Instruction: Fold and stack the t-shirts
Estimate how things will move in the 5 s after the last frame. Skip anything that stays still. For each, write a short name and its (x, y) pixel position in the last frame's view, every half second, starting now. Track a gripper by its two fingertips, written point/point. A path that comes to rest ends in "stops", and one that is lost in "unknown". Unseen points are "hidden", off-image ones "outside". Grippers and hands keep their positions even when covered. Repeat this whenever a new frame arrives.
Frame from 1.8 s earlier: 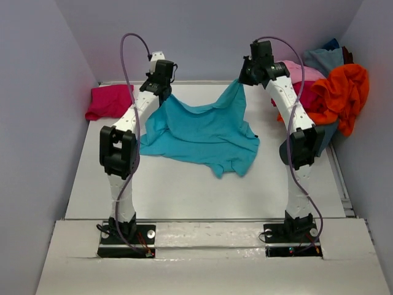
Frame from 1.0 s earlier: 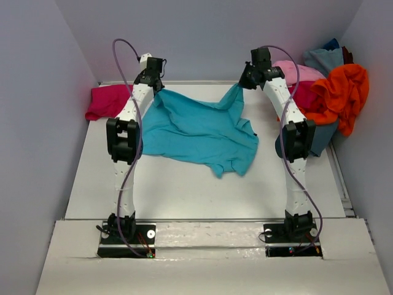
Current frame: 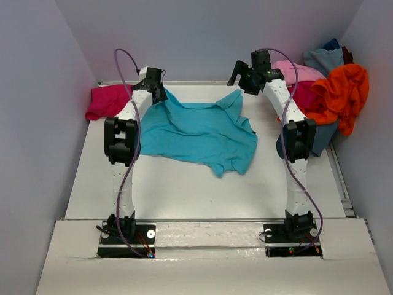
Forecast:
turquoise t-shirt: (198, 132) (198, 132) (198, 132) (198, 132) (198, 133) (197, 134) (195, 136) (195, 136) (195, 136) (196, 137) (196, 142)
robot's left gripper: (143, 105)/(159, 99) (147, 114)/(165, 109) (153, 140)/(171, 134) (158, 144)/(175, 138) (161, 147)/(176, 141) (159, 159)/(170, 155) (157, 167)/(164, 165) (151, 145)/(162, 141) (140, 150)/(150, 146) (143, 151)/(148, 149) (149, 162)/(150, 162)
robot's right gripper: (228, 84)/(244, 91) (230, 115)/(246, 121) (226, 144)/(242, 150) (219, 151)/(234, 155) (219, 161)/(231, 165) (221, 167)/(233, 171) (228, 174)/(241, 177) (227, 166)/(240, 170) (227, 166)/(239, 169) (225, 170)/(237, 174) (227, 175)/(239, 179)

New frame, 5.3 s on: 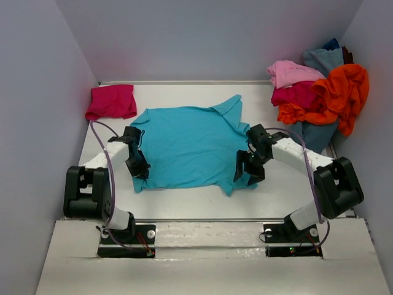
robot's left gripper: (146, 178)/(147, 178) (145, 170)/(146, 170) (139, 168)/(153, 162) (143, 140)/(156, 134) (147, 129)/(159, 124) (145, 124)/(157, 118) (144, 130)/(156, 125) stops
robot's right gripper: (234, 181)/(247, 185) (232, 169)/(245, 173) (227, 159)/(240, 162) (217, 128)/(229, 130) (224, 104)/(234, 109) (221, 112)/(231, 118) (220, 112)/(229, 117) (218, 108)/(225, 114) (224, 99)/(230, 105) (227, 103)/(233, 109) (230, 97)/(238, 102)

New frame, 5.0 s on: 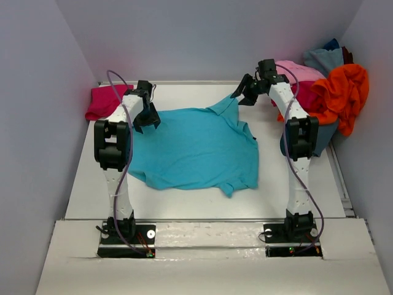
robot's left gripper: (143, 133)/(155, 128) (143, 131)/(156, 127) (143, 131)/(156, 126) (143, 129)/(156, 125) (143, 129)/(156, 124) (142, 129)/(155, 124) (143, 129)/(155, 124) (144, 129)/(156, 124) (156, 137)/(169, 134) (161, 140)/(173, 138) (158, 142)/(171, 139)
robot's right gripper: (231, 97)/(238, 103) (236, 113)/(241, 116) (234, 112)/(238, 115) (235, 112)/(240, 115) (235, 112)/(240, 115) (233, 111)/(235, 112) (241, 108)/(242, 109) (243, 104)/(256, 107) (250, 101)/(264, 106) (239, 129)/(245, 131) (237, 143)/(242, 145)

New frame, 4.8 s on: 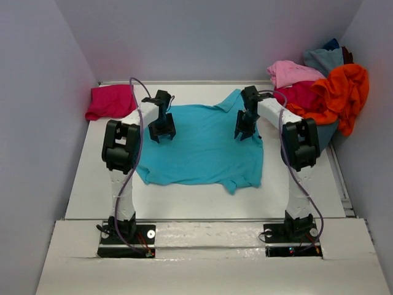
turquoise t-shirt: (200, 144) (200, 148) (200, 154) (201, 157) stops
robot's left gripper: (159, 142)/(171, 139) (157, 147)/(169, 144) (160, 159)/(173, 157) (160, 165)/(174, 164) (166, 151)/(179, 148) (160, 149)/(174, 146) (156, 148)/(169, 144) (152, 147)/(164, 142) (148, 147)/(161, 142) (136, 145)/(148, 139) (128, 135)/(140, 129)
robot's right gripper: (235, 138)/(241, 139) (240, 155)/(246, 156) (244, 175)/(250, 176) (245, 180)/(251, 182) (237, 157)/(243, 158) (229, 147)/(234, 148) (227, 146)/(233, 147) (233, 144)/(239, 146) stops

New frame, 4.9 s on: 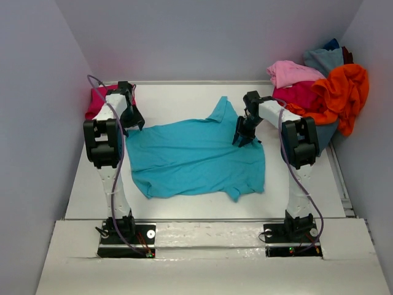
robot's left gripper: (128, 136)/(140, 130) (122, 134)/(134, 128) (120, 134)/(133, 129) (124, 135)/(137, 130) stops
robot's right gripper: (235, 144)/(241, 146) (235, 143)/(241, 146) (235, 127)/(241, 129) (226, 118)/(231, 121) (218, 109)/(222, 113) (220, 111)/(224, 115) (222, 113)/(227, 116) (216, 109)/(221, 112) (219, 112)/(224, 116) (222, 110)/(227, 114) (223, 116)/(228, 120)

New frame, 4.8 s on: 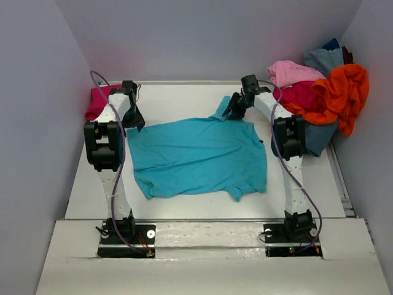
robot's right gripper: (223, 116)/(228, 119) (221, 117)/(226, 120) (218, 114)/(222, 118) (219, 116)/(223, 119) (222, 111)/(227, 114) (226, 100)/(231, 103) (231, 99)/(236, 103) (230, 96)/(235, 99) (227, 94)/(231, 97) stops

